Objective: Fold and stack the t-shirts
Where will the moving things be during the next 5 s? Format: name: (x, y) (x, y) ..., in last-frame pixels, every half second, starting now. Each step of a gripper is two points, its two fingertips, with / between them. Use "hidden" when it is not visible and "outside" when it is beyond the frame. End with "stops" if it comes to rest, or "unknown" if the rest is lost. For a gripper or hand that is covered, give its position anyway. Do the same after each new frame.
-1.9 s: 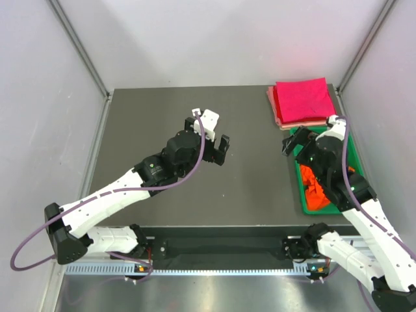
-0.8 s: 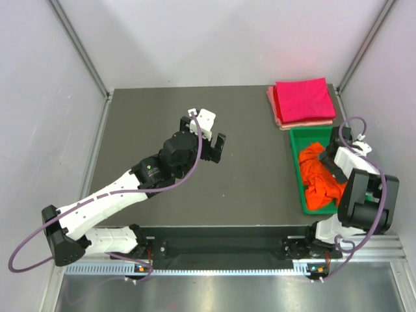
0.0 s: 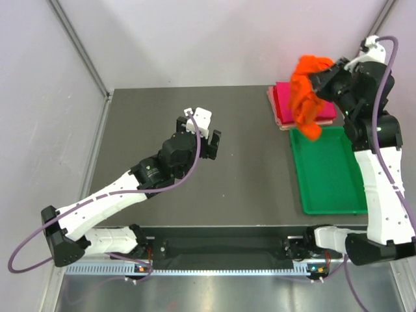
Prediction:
orange t-shirt: (308, 95) (258, 129) (227, 151) (227, 151) (227, 151) (227, 151) (227, 151) (216, 143) (211, 148) (211, 149) (226, 93)
robot's left gripper: (197, 129)/(218, 137) (173, 134)/(195, 136) (199, 163)/(215, 164) (226, 168)/(237, 173) (245, 172)/(253, 178) (242, 171)/(248, 177) (241, 171)/(241, 171) (160, 134)/(160, 134) (160, 151)/(160, 151) (165, 151)/(165, 151) (160, 65)/(160, 65)
robot's right gripper: (313, 76)/(313, 76) (235, 148)/(242, 149) (262, 149)/(270, 151) (269, 160)/(275, 161) (276, 156)/(282, 158) (277, 154)/(283, 156) (276, 154)/(282, 156) (266, 163)/(271, 165) (254, 163)/(260, 166) (255, 163)/(256, 163) (280, 76)/(280, 76)

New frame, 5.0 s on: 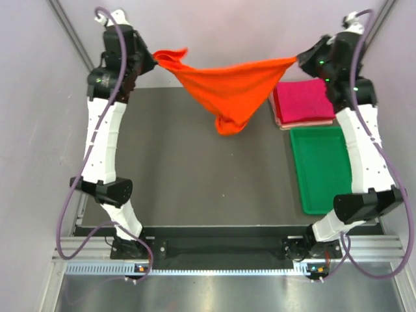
orange t-shirt: (228, 87) (225, 135) (223, 155) (222, 156) (222, 156) (222, 156) (222, 156) (222, 156) (222, 156) (222, 156) (224, 139)
robot's left gripper: (152, 58)/(152, 58) (162, 160)/(162, 160) (168, 186)/(171, 184) (150, 192)/(152, 191) (149, 207)/(152, 204) (148, 204)/(152, 200) (149, 202)/(153, 197) (150, 198)/(154, 194) (150, 202)/(153, 198) (149, 202)/(152, 199) (144, 146)/(144, 146)
robot's right gripper: (297, 57)/(297, 57) (283, 159)/(283, 159) (279, 184)/(279, 184) (286, 182)/(286, 182) (284, 183)/(284, 183) (282, 186)/(289, 190) (279, 191)/(284, 195) (282, 190)/(282, 190) (282, 188)/(282, 188) (282, 188)/(282, 188) (288, 144)/(288, 144)

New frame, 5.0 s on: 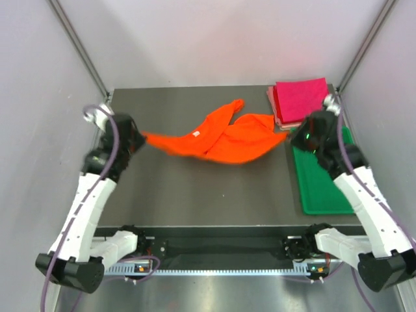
orange t-shirt: (224, 137) (210, 134) (206, 150) (191, 112) (192, 96) (198, 126) (201, 141) (200, 140) (200, 136) (199, 133) (199, 131)
robot's left gripper: (141, 135)/(141, 135) (86, 89)/(86, 89) (118, 86)/(118, 86) (105, 38)/(105, 38) (117, 108)/(117, 108) (141, 183)/(141, 183) (137, 183)/(137, 183) (143, 159)/(143, 159) (144, 141)/(144, 141) (143, 129)/(143, 129) (142, 126)/(142, 126)
robot's right gripper: (289, 136)/(289, 136) (321, 112)/(321, 112) (286, 103)/(286, 103) (264, 37)/(264, 37) (275, 85)/(275, 85) (267, 174)/(267, 174) (273, 176)/(273, 176) (271, 172)/(271, 172) (269, 166)/(269, 166) (267, 158)/(267, 158) (270, 154)/(270, 154)

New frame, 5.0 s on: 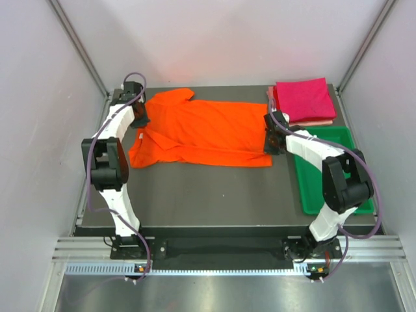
robot's left gripper: (143, 127)/(143, 127) (141, 126)/(141, 126) (142, 127)/(142, 127) (146, 121)/(147, 121) (134, 138)/(140, 137) (140, 166)/(145, 162) (133, 163)/(137, 160) (129, 164)/(129, 164) (146, 136)/(150, 134) (158, 134)/(164, 131) (160, 129)/(163, 127)
robot's right gripper: (269, 152)/(269, 152) (271, 147)/(271, 147) (267, 140)/(272, 141) (268, 153)/(271, 154) (267, 155)/(273, 157) (270, 162)/(270, 162) (272, 163)/(272, 163) (275, 168)/(275, 168) (277, 171)/(277, 171) stops

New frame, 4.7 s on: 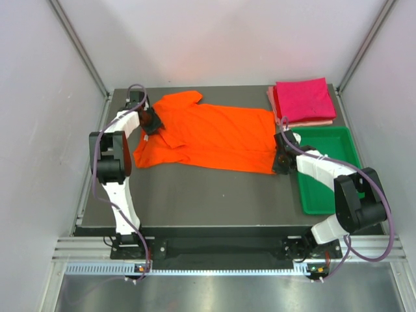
orange t-shirt: (205, 134) (206, 134) (207, 134) (208, 134) (208, 134) (208, 134) (208, 134) (207, 137) (206, 141) (204, 146) (204, 146)
robot's left gripper: (159, 132)/(164, 128) (162, 123)/(162, 123) (177, 115)/(177, 115) (184, 113)/(184, 113) (174, 112)/(178, 112) (130, 152)/(134, 148) (143, 154)/(147, 149) (139, 146)/(139, 146) (133, 160)/(133, 160) (126, 160)/(131, 157) (165, 143)/(171, 141)
robot's right gripper: (277, 171)/(277, 171) (277, 172)/(277, 172) (277, 172)/(277, 172) (277, 172)/(277, 172) (278, 173)/(278, 173) (277, 173)/(277, 173) (276, 172)/(276, 172) (276, 172)/(276, 172) (277, 181)/(277, 181) (276, 186)/(282, 187) (276, 179)/(282, 180)

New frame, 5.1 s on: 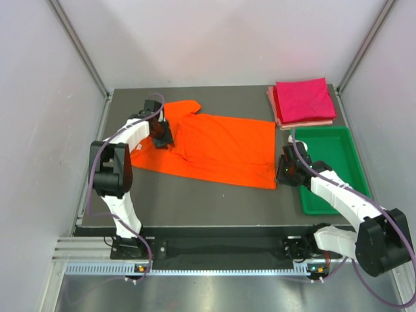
robot's left gripper: (168, 147)/(174, 145) (173, 148)/(177, 147) (186, 141)/(186, 141) (196, 139)/(196, 139) (191, 138)/(195, 137) (153, 153)/(157, 151) (135, 154)/(139, 152) (140, 111)/(147, 109) (153, 113)/(160, 110) (153, 107)/(161, 104) (158, 105)/(165, 102)
robot's right gripper: (276, 179)/(282, 180) (276, 177)/(282, 178) (276, 176)/(283, 178) (276, 176)/(283, 178) (275, 173)/(282, 174) (268, 171)/(271, 172) (275, 182)/(277, 183) (270, 153)/(276, 155) (269, 115)/(275, 116) (271, 126)/(277, 126) (273, 128)/(279, 130)

